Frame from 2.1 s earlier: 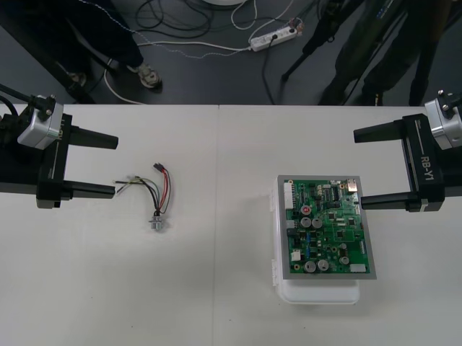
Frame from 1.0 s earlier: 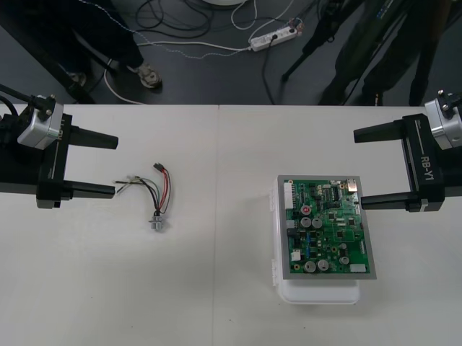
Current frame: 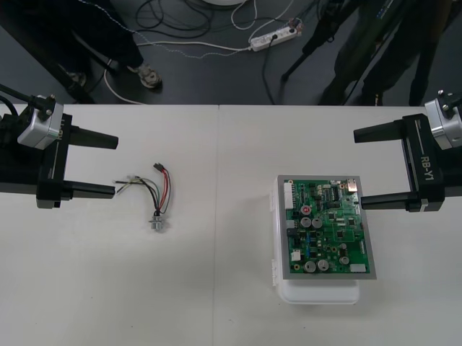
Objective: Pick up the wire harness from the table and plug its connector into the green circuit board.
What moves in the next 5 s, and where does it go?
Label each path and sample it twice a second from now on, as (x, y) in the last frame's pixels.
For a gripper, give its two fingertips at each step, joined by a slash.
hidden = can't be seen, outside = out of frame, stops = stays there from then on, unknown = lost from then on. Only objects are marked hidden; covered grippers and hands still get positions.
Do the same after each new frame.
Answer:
robot's left gripper: (111, 192)/(115, 150) (110, 198)/(114, 157) (108, 207)/(111, 168) (98, 206)/(102, 166) (86, 212)/(101, 173) (80, 214)/(108, 190) (92, 200)/(121, 200) (106, 198)/(129, 215) (125, 189)/(133, 219) (140, 193)/(125, 222) (142, 200)/(116, 215)
robot's right gripper: (359, 196)/(353, 137) (359, 196)/(353, 138) (357, 203)/(351, 146) (353, 216)/(344, 160) (333, 214)/(326, 158) (320, 212)/(314, 155) (311, 217)/(303, 159) (292, 216)/(286, 155) (288, 216)/(285, 154) (276, 212)/(275, 152) (273, 195)/(273, 136)

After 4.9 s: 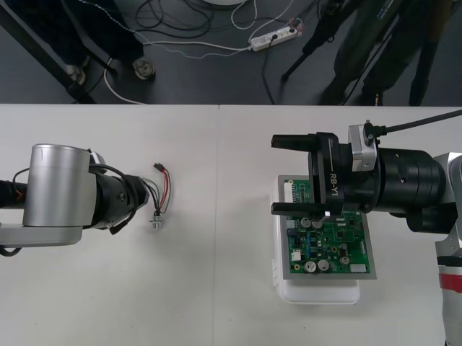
multicolored wire harness: (149, 195) (149, 195) (149, 195) (149, 195) (149, 195) (149, 195) (149, 195) (150, 194) (153, 192) (153, 180) (147, 159)
robot's left gripper: (139, 199)/(113, 215) (156, 211)/(129, 222) (170, 226)/(143, 236) (171, 223)/(145, 233) (166, 215)/(140, 225) (167, 215)/(141, 224) (167, 218)/(142, 227) (163, 222)/(150, 227) (166, 218)/(153, 223) (175, 201)/(164, 209) (167, 165)/(158, 177)
robot's right gripper: (271, 200)/(270, 141) (290, 178)/(289, 124) (313, 173)/(310, 119) (324, 179)/(320, 124) (326, 181)/(322, 125) (326, 183)/(322, 128) (327, 188)/(323, 133) stops

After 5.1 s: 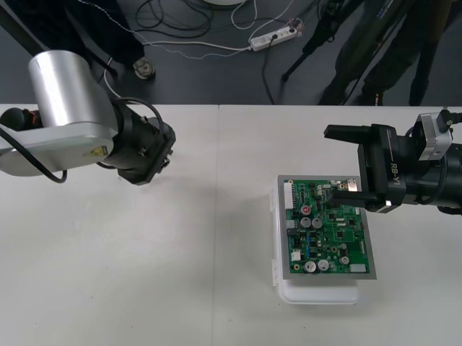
multicolored wire harness: (146, 155) (134, 144) (124, 149) (114, 153) (127, 163) (147, 173) (166, 183) (187, 192) (205, 210) (213, 212) (226, 204)
robot's left gripper: (164, 158)/(155, 171) (151, 126)/(147, 142) (132, 104)/(134, 118) (104, 115)/(109, 125) (114, 121)/(119, 118) (121, 138)/(123, 123) (133, 177)/(133, 160) (159, 209)/(160, 190) (175, 243)/(178, 226) (181, 261)/(186, 245) (191, 253)/(198, 238)

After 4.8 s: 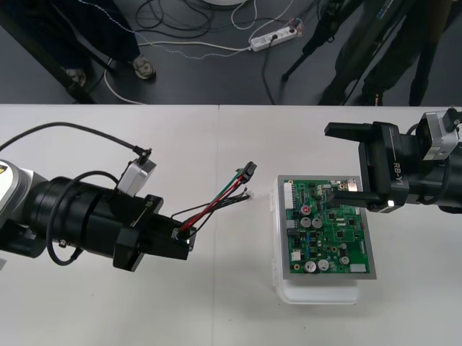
multicolored wire harness: (214, 205) (243, 202) (274, 226) (285, 231) (296, 236) (307, 241) (311, 254) (313, 259) stops
robot's left gripper: (184, 255)/(189, 242) (204, 255)/(211, 241) (222, 278)/(231, 263) (230, 295)/(239, 280) (241, 286)/(249, 273) (247, 293)/(255, 280) (249, 307)/(258, 294) (249, 311)/(258, 299) stops
robot's right gripper: (329, 188)/(325, 129) (329, 188)/(326, 129) (349, 190)/(340, 127) (360, 191)/(349, 128) (371, 202)/(352, 135) (380, 211)/(351, 141) (386, 233)/(346, 156) (385, 250)/(341, 171) (388, 259)/(344, 177) (388, 290)/(339, 205) (401, 284)/(348, 195)

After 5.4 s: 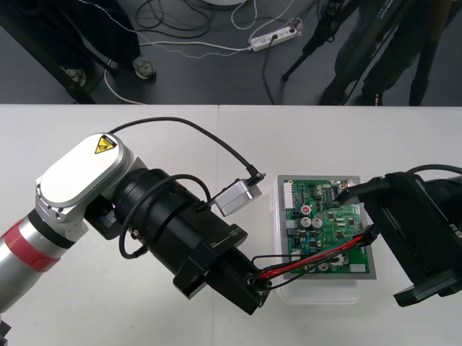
robot's right gripper: (398, 288)/(345, 200) (401, 292)/(344, 203) (409, 286)/(350, 196) (409, 280)/(352, 192) (404, 271)/(357, 183) (403, 272)/(356, 184) (393, 270)/(352, 190) (373, 235)/(366, 223) stops

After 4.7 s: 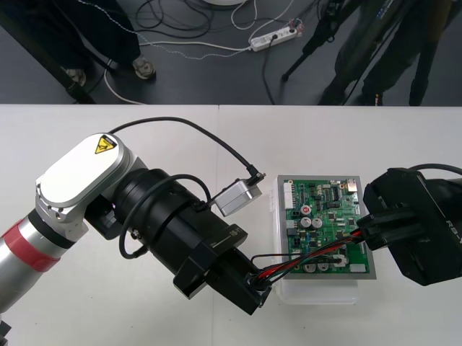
multicolored wire harness: (315, 259) (314, 257) (314, 257) (313, 251) (318, 253) (314, 249) (303, 248) (289, 239) (271, 219) (253, 200) (251, 186)
robot's left gripper: (251, 312)/(259, 299) (242, 325)/(266, 289) (241, 326)/(266, 289) (235, 296)/(260, 261) (203, 243)/(226, 214) (176, 238)/(199, 189) (164, 234)/(187, 178) (173, 217)/(190, 153) (176, 207)/(189, 140) (179, 211)/(193, 143) (199, 215)/(212, 149)
robot's right gripper: (371, 233)/(367, 225) (371, 234)/(367, 225) (371, 234)/(367, 225) (371, 234)/(367, 225) (371, 234)/(367, 225) (371, 234)/(367, 225) (362, 231)/(358, 222) (337, 248)/(333, 240) (286, 229)/(284, 220) (274, 182)/(273, 175) (271, 166)/(271, 160)

